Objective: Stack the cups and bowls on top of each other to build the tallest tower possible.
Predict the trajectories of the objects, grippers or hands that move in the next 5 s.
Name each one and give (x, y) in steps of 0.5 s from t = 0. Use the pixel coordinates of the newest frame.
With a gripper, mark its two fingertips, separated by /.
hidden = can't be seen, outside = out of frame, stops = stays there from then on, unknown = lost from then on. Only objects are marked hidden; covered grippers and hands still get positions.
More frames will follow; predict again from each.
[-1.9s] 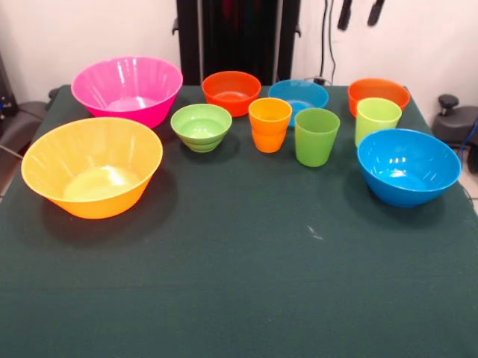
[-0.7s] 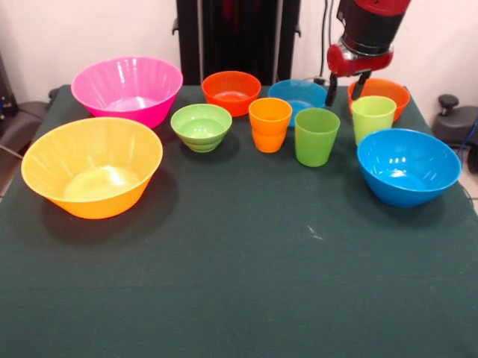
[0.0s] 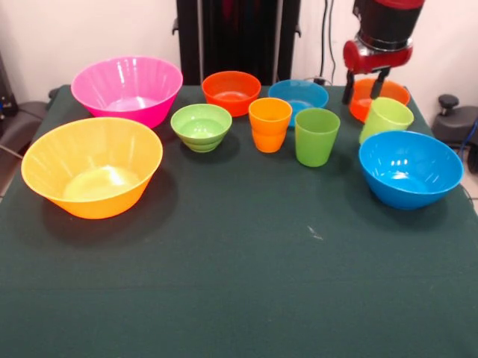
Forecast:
gripper: (371, 99)/(350, 103) (397, 99)/(375, 103) (410, 101)/(387, 106) (417, 125)/(392, 129) (416, 143)/(390, 147) (388, 141)/(361, 144) (362, 148)/(336, 151) (367, 168)/(343, 172) (377, 179)/(353, 183) (371, 170)/(347, 174) (377, 166)/(354, 171)

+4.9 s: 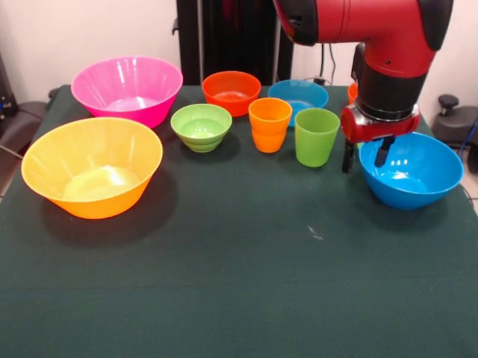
gripper: (376, 167)/(352, 171) (385, 163)/(362, 167) (382, 163)/(358, 167) (358, 164)/(358, 164) (358, 162)/(358, 162) (359, 161)/(350, 162) (360, 158)/(337, 161) (361, 151)/(338, 154) (373, 146)/(350, 149) (382, 151)/(360, 154) (389, 162)/(367, 165)

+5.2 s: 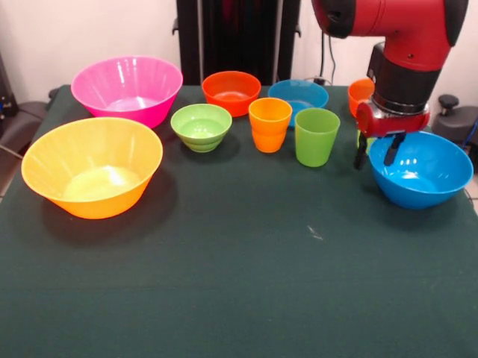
large blue bowl: (420, 169) (406, 154) (411, 157) (418, 163) (417, 165) (403, 170) (363, 182) (305, 199) (306, 200) stops
pale lime cup: (379, 125) (344, 113) (334, 118) stops
gripper: (384, 166)/(362, 169) (373, 173)/(352, 175) (373, 174)/(357, 175) (376, 174)/(371, 175) (374, 176)/(368, 176) (359, 178)/(355, 178) (306, 187)/(304, 188) (253, 201)/(251, 201) (258, 201)/(256, 201) (263, 200)/(261, 200) (263, 199)/(262, 199)

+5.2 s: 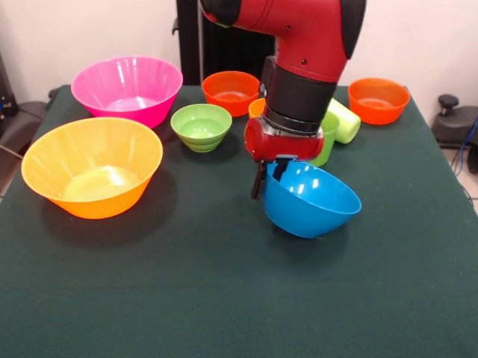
large blue bowl: (310, 199) (297, 201) stops
gripper: (264, 199)/(262, 199) (265, 199)/(242, 199) (254, 202)/(232, 202) (256, 175)/(232, 175) (245, 135)/(218, 134) (254, 129)/(226, 130) (254, 140)/(227, 143) (230, 152)/(204, 155) (211, 143)/(185, 147) (227, 121)/(201, 126) (232, 123)/(207, 130)

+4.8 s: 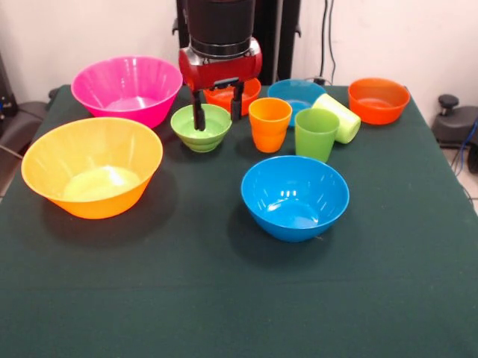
gripper: (234, 121)/(208, 128) (227, 127)/(202, 134) (229, 136)/(205, 145) (223, 141)/(200, 151) (194, 124)/(172, 135) (189, 123)/(167, 134) (191, 140)/(170, 152) (194, 146)/(173, 158) (194, 148)/(174, 160) (198, 136)/(177, 149) (201, 113)/(180, 125)

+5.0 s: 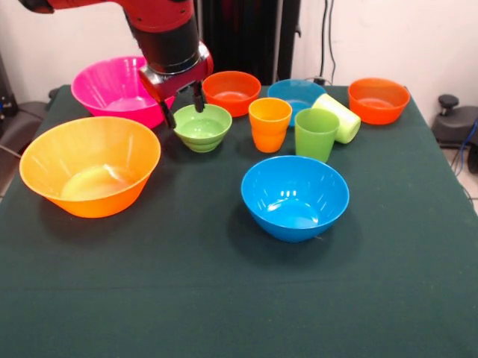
gripper: (201, 113)/(180, 125) (204, 100)/(184, 112) (247, 90)/(231, 104) (259, 93)/(250, 108) (251, 85)/(232, 96) (242, 85)/(220, 93) (235, 84)/(213, 91) (219, 84)/(196, 90) (193, 94)/(168, 99) (173, 109)/(148, 113) (175, 128)/(149, 133)

